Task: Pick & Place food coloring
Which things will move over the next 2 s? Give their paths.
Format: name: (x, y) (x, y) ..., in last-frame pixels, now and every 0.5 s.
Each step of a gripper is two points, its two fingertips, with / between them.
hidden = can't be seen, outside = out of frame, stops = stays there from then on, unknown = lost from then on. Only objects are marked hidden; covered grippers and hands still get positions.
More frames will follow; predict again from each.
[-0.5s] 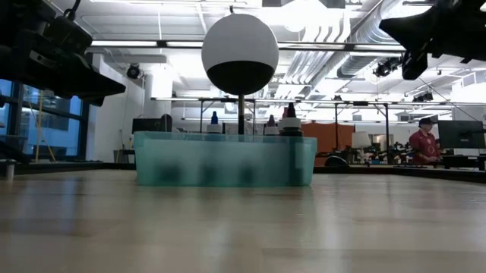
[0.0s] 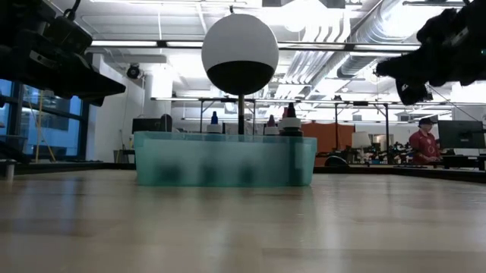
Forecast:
robot's right gripper: (378, 65)/(378, 65) (380, 82)/(379, 82) (378, 88)/(378, 88) stops

